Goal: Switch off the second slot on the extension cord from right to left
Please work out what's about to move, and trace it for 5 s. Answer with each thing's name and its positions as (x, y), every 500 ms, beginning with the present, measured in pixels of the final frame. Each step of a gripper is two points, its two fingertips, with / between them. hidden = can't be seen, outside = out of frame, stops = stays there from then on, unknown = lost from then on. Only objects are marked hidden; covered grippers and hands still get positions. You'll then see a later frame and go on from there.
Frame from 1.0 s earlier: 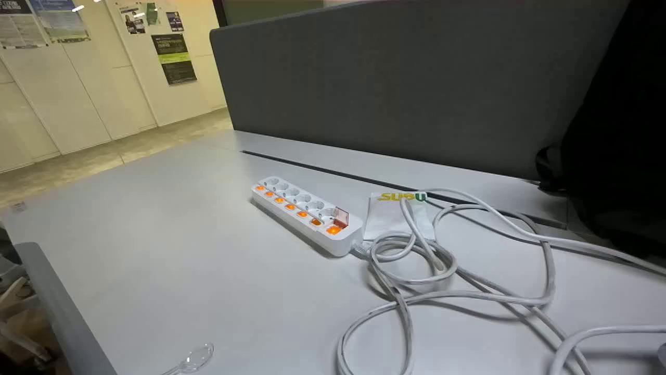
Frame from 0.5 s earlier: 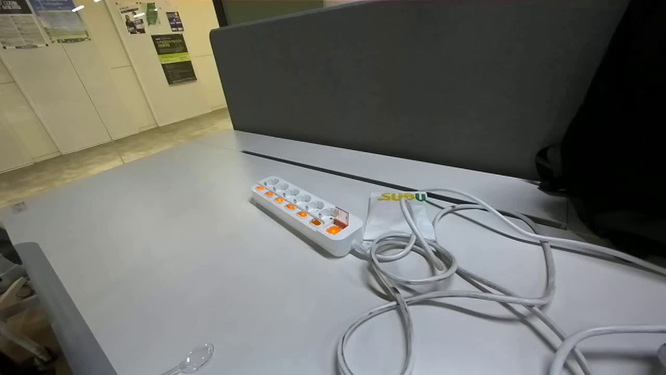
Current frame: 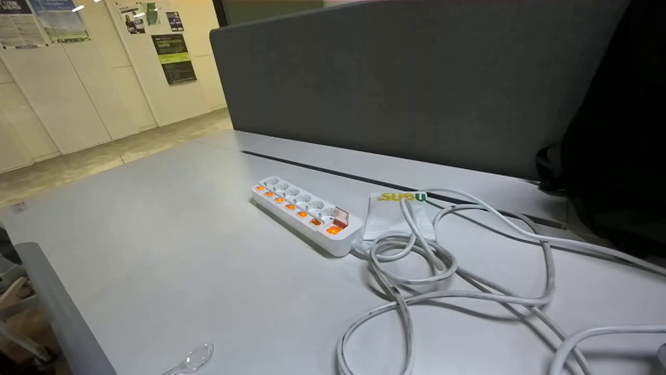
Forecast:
black robot gripper: outside outside (158, 23)/(162, 21) (240, 76)/(245, 74) (266, 122)/(269, 120) (274, 146)/(277, 145) (283, 170)/(286, 169) (290, 191)/(293, 190) (296, 204)/(299, 203) (298, 211)/(301, 210) (298, 214)/(301, 213)

